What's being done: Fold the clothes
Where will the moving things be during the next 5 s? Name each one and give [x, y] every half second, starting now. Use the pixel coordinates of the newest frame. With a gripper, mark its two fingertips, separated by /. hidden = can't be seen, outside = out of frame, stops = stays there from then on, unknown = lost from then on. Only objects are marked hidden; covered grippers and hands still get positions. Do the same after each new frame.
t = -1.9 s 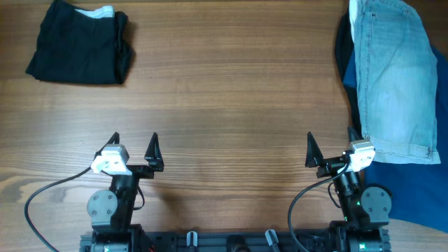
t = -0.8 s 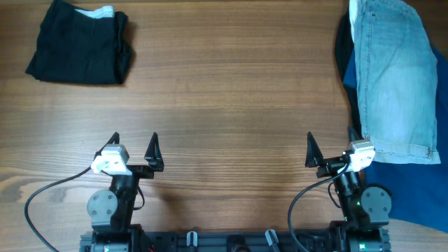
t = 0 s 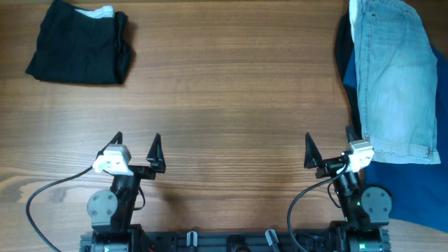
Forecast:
light blue denim shorts: [395, 84] [395, 84] [395, 84] [395, 84] [395, 84] [395, 84] [395, 84] [367, 89] [296, 102] [240, 112] [240, 112]
robot's left gripper: [122, 133]/[157, 134] [123, 121]/[158, 124] [123, 60]/[159, 59] [141, 74]/[170, 66] [147, 73]/[175, 65] [152, 73]/[181, 66] [152, 72]/[181, 65] [148, 69]/[177, 61] [88, 52]/[118, 37] [98, 47]/[129, 37] [142, 68]/[172, 68]
robot's right gripper: [308, 134]/[344, 126] [305, 123]/[342, 110] [303, 59]/[341, 44] [290, 58]/[319, 54] [360, 50]/[383, 57] [358, 62]/[376, 67] [361, 67]/[374, 72] [368, 62]/[368, 62] [220, 65]/[220, 65] [219, 66]/[247, 58] [271, 60]/[301, 55]

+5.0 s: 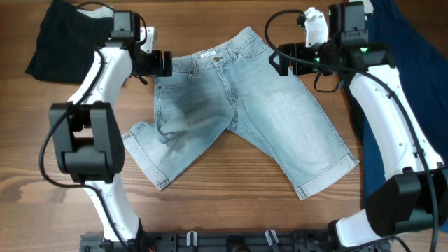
light blue denim shorts: [240, 112] [240, 112] [238, 110] [220, 99] [204, 94] [194, 92] [199, 85] [216, 74] [236, 71] [237, 72] [233, 73]
robot's left gripper: [142, 68]/[172, 68] [149, 68]/[169, 68] [164, 70]/[165, 70] [141, 28]/[141, 28] [104, 26]/[137, 16] [97, 27]/[132, 15] [101, 26]/[136, 14] [118, 19]/[153, 9] [119, 21]/[154, 12] [136, 45]/[167, 46] [148, 57]/[174, 58]
robot's right gripper: [271, 60]/[301, 55] [272, 58]/[302, 53] [273, 57]/[304, 52] [272, 58]/[303, 54] [276, 84]/[306, 81] [283, 110]/[303, 109] [297, 88]/[297, 88] [328, 31]/[328, 31] [349, 9]/[350, 10] [314, 38]/[341, 45] [286, 40]/[312, 43]

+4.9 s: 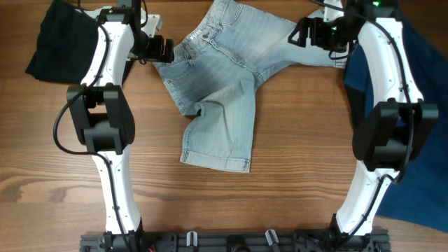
light blue denim shorts: [237, 72] [216, 79] [194, 86] [186, 89] [186, 89] [193, 90] [203, 90] stops
robot's left gripper: [146, 56]/[174, 58] [162, 63]/[162, 63] [107, 72]/[111, 70] [113, 80]/[138, 69] [97, 50]/[128, 36] [99, 48]/[129, 34] [108, 43]/[140, 30] [108, 43]/[140, 30] [109, 43]/[140, 29] [120, 28]/[152, 12] [110, 27]/[144, 9]
robot's right gripper: [289, 40]/[316, 44] [286, 41]/[307, 44] [287, 49]/[309, 54] [262, 38]/[283, 42] [268, 53]/[287, 57] [289, 70]/[290, 70] [296, 76]/[317, 81] [273, 76]/[293, 78] [274, 86]/[292, 87] [285, 59]/[298, 63] [284, 67]/[303, 70]

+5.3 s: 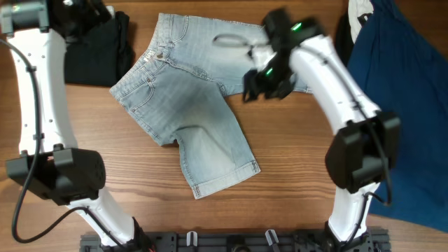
light blue denim shorts: [206, 90] [206, 90] [210, 90] [232, 90] [250, 90] stops
robot's left gripper: [72, 36]/[105, 14] [53, 42]/[86, 20] [56, 43]/[88, 21] [62, 44]/[94, 22] [70, 52]/[105, 33] [100, 69]/[133, 57] [131, 105]/[153, 89] [150, 122]/[165, 109] [172, 122]/[173, 121] stops
robot's right gripper: [244, 102]/[264, 99] [238, 159]/[257, 153] [258, 165]/[259, 165] [313, 129]/[314, 129] [334, 103]/[336, 103] [342, 84]/[373, 105] [345, 130]/[373, 161] [321, 145]/[350, 171] [322, 146]/[346, 173] [323, 155]/[334, 177] [320, 154]/[329, 170]

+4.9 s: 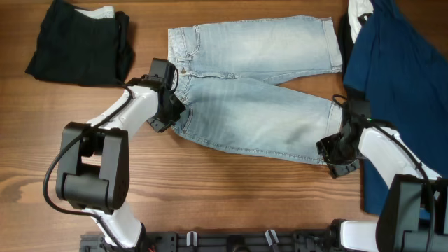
light blue denim shorts: [253, 89] [252, 87] [238, 83] [251, 100] [243, 87] [233, 88] [223, 90] [212, 101] [204, 105] [196, 108] [193, 109]
robot's left gripper: [173, 121]/[173, 120] [169, 121]/[170, 120] [156, 110]/[157, 109] [160, 139]/[161, 139] [162, 125]/[163, 124] [150, 117]/[150, 116] [135, 141]/[136, 140] [141, 169]/[141, 168] [135, 160]/[135, 125] [104, 128]/[110, 92] [99, 123]/[110, 90]
robot's right gripper: [321, 155]/[330, 172] [320, 152]/[321, 153] [341, 104]/[342, 104] [370, 112]/[371, 113] [337, 77]/[338, 77] [306, 56]/[307, 57] [319, 62]/[320, 62] [293, 61]/[294, 61] [247, 39]/[271, 39] [248, 62]/[277, 61] [247, 83]/[270, 75]

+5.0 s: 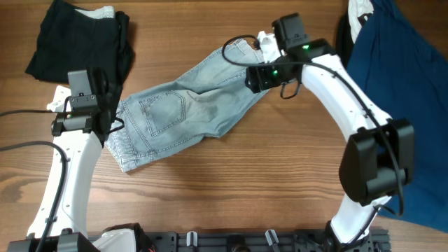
light blue denim shorts: [193, 109] [193, 109] [193, 109] [193, 109] [201, 107] [224, 103] [242, 100] [241, 100] [232, 98] [206, 91] [225, 94]
robot's left gripper: [99, 123]/[110, 90] [104, 125]/[116, 92] [106, 127]/[118, 94] [107, 126]/[121, 94] [109, 128]/[122, 96] [112, 127]/[126, 96] [140, 142]/[160, 118] [152, 131]/[167, 121] [145, 122]/[146, 121] [135, 75]/[136, 75] [207, 71]/[208, 71]
robot's right gripper: [247, 83]/[270, 75] [242, 80]/[258, 74] [231, 29]/[249, 24] [273, 61]/[298, 68] [264, 78]/[281, 85] [303, 84]/[304, 85] [316, 73]/[335, 86] [317, 59]/[348, 73] [328, 58]/[329, 58] [275, 84]/[275, 84] [271, 90]/[271, 90]

